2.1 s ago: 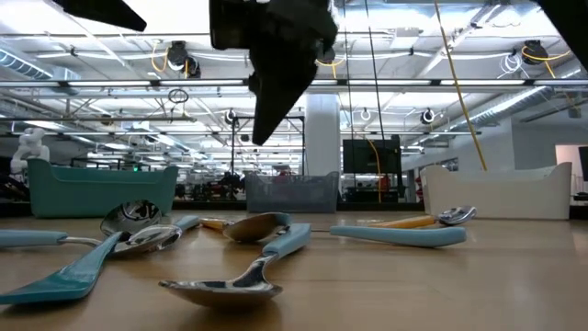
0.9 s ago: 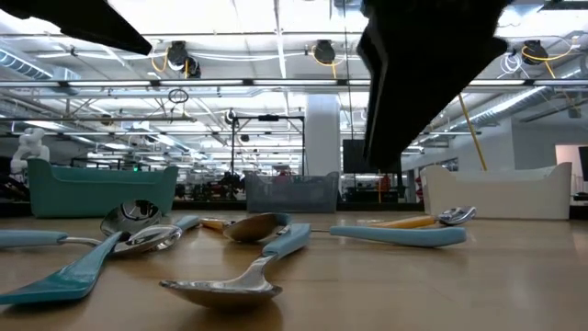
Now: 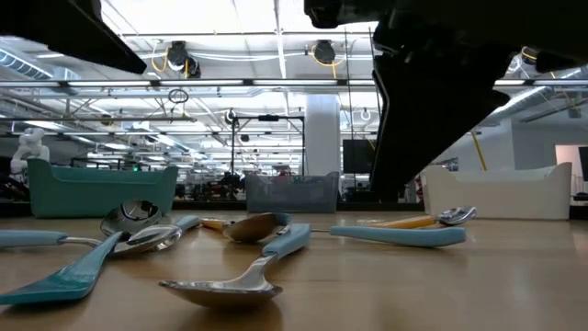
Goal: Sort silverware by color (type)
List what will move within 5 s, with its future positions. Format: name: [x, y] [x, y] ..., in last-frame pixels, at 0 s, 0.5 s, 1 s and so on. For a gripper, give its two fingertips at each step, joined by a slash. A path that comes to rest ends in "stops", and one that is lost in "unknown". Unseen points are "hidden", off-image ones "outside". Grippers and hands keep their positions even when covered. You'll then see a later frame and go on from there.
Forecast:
light blue handled spoon: [354, 234] [354, 234] [349, 236] [346, 232] [340, 194] [334, 121] [328, 96] [315, 114] [303, 133] [295, 149] [293, 164]
yellow handled spoon: [243, 227] [243, 227] [243, 227] [233, 228] [223, 230] stops
robot's left gripper: [147, 69]/[125, 59] [148, 71]/[121, 60] [178, 65]/[161, 58] [207, 78]/[202, 82] [233, 49]/[228, 46] [220, 57]/[212, 57] [222, 64]/[218, 62] [207, 86]/[197, 93] [201, 105]/[198, 118] [208, 111]/[210, 124] [210, 110]/[212, 123]
robot's right gripper: [387, 192]/[384, 181] [366, 235]/[370, 218] [386, 266]/[386, 253] [376, 259]/[377, 256] [363, 186]/[364, 184] [361, 117]/[361, 116] [340, 109]/[339, 106] [315, 130]/[314, 128] [304, 141]/[302, 139] [298, 154]/[297, 153] [297, 169]/[296, 167]

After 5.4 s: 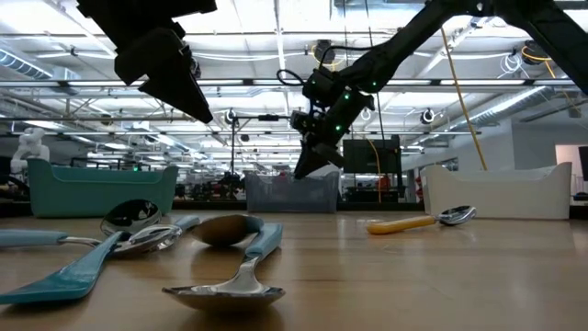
light blue handled spoon: [291, 177] [291, 182] [291, 188] [291, 203] [291, 205] [291, 205] [291, 205] [291, 205] [291, 205] hidden hidden
light blue handled spoon: [244, 269] [244, 269] [244, 269] [244, 269] [244, 269] [244, 269] [244, 269] [244, 269] [244, 269] [233, 272] [205, 271]
yellow handled spoon: [223, 230] [223, 230] [223, 230] [223, 230] [223, 230] [223, 230] [223, 230] [223, 230] [223, 230] [213, 230] [210, 230]
robot's left gripper: [209, 109]/[212, 121] [211, 109]/[214, 120] [211, 109]/[214, 120] [211, 109]/[213, 121] [209, 108]/[213, 117] [224, 87]/[231, 84] [213, 76]/[220, 60] [195, 139]/[189, 134] [211, 117]/[202, 105] [239, 125]/[239, 126] [243, 128]/[245, 130]
robot's right gripper: [295, 176]/[295, 175] [296, 183]/[295, 182] [295, 183]/[294, 180] [294, 154]/[293, 150] [327, 115]/[320, 121] [353, 129]/[341, 133] [316, 130]/[300, 141] [288, 224]/[266, 210] [281, 221]/[254, 204] [290, 284]/[258, 262] [339, 281]/[320, 273]

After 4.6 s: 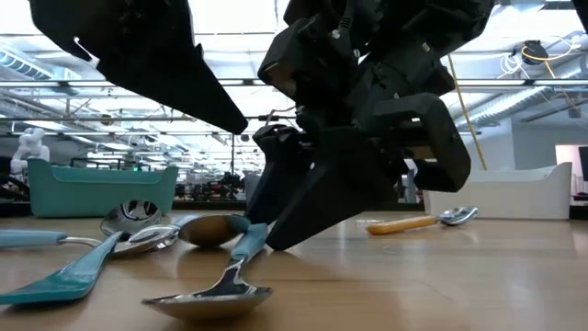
light blue handled spoon: [231, 272] [199, 271] [168, 270] [142, 269] [140, 265] [149, 256] [207, 250] [271, 189] [334, 128] [363, 95] [341, 102]
teal spoon: [75, 271] [71, 268] [66, 265] stops
robot's left gripper: [241, 126]/[242, 128] [243, 129]/[244, 131] [243, 129]/[244, 131] [245, 128]/[247, 130] [246, 129]/[250, 131] [246, 129]/[250, 131] [254, 125]/[261, 125] [278, 107]/[291, 106] [281, 133]/[298, 136] [282, 128]/[296, 130] [279, 129]/[292, 133]
robot's right gripper: [297, 289]/[266, 270] [352, 264]/[336, 259] [323, 206]/[300, 198] [292, 237]/[261, 222] [302, 272]/[277, 257] [313, 277]/[303, 271] [375, 229]/[361, 227] [428, 108]/[418, 110] [451, 75]/[444, 76] [397, 107]/[394, 106] [343, 99]/[342, 98]

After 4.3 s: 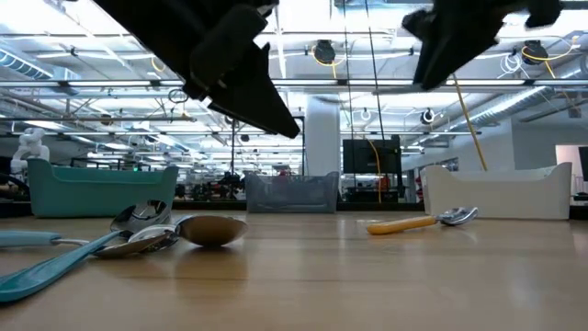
light blue handled spoon: [372, 92] [350, 99] [327, 106] [305, 113] [302, 160] [300, 173] [301, 188] [302, 200] stops
robot's left gripper: [281, 131]/[296, 134] [281, 128]/[296, 128] [277, 131]/[289, 137] [269, 141]/[279, 147] [235, 166]/[244, 176] [249, 164]/[266, 169] [253, 163]/[271, 167] [253, 162]/[271, 167] [252, 162]/[269, 168] [244, 164]/[258, 171] [239, 180]/[224, 189]
robot's right gripper: [422, 89]/[418, 89] [357, 103]/[355, 102] [325, 93]/[325, 93] [305, 114]/[306, 114] [307, 160]/[307, 159] [310, 172]/[310, 172] [312, 186]/[312, 185] [312, 186]/[312, 185] [318, 140]/[317, 141] [397, 139]/[388, 145] [437, 145]/[424, 150]

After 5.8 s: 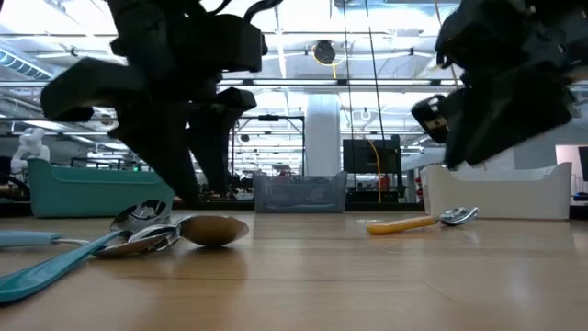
yellow handled spoon: [210, 230] [214, 230] [226, 229] [268, 219] [295, 186] [304, 202] [307, 221] [318, 202] [328, 183] [334, 172] hidden
robot's left gripper: [223, 195]/[195, 204] [225, 225]/[197, 238] [225, 235]/[199, 241] [231, 231]/[223, 233] [272, 172]/[269, 173] [272, 200]/[272, 200] [284, 208]/[283, 213] [333, 231]/[338, 244] [347, 230]/[348, 231] [349, 139]/[350, 140] outside
robot's right gripper: [468, 164]/[450, 167] [460, 158]/[443, 161] [433, 152]/[418, 152] [433, 152]/[418, 152] [411, 159]/[402, 157] [414, 162]/[405, 160] [420, 163]/[410, 162] [420, 163]/[410, 162] [420, 163]/[410, 162] [430, 135]/[421, 136] [402, 88]/[396, 92]

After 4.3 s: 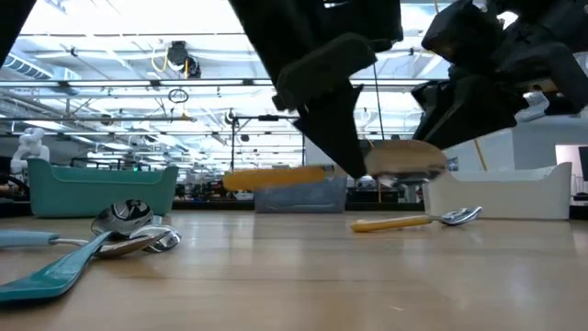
yellow handled spoon: [334, 172] hidden hidden hidden hidden [376, 2] [373, 3] [393, 2] [409, 5] [421, 7] [434, 42]
robot's left gripper: [358, 175]/[358, 175] [357, 43]/[358, 43] outside outside outside outside outside outside outside outside outside
robot's right gripper: [420, 152]/[411, 152] [424, 126]/[416, 128] [385, 36]/[379, 45] [385, 11]/[377, 24] outside/[393, 4] [393, 16]/[381, 42] [391, 17]/[370, 39] outside/[385, 8] outside outside [416, 90]/[412, 92]

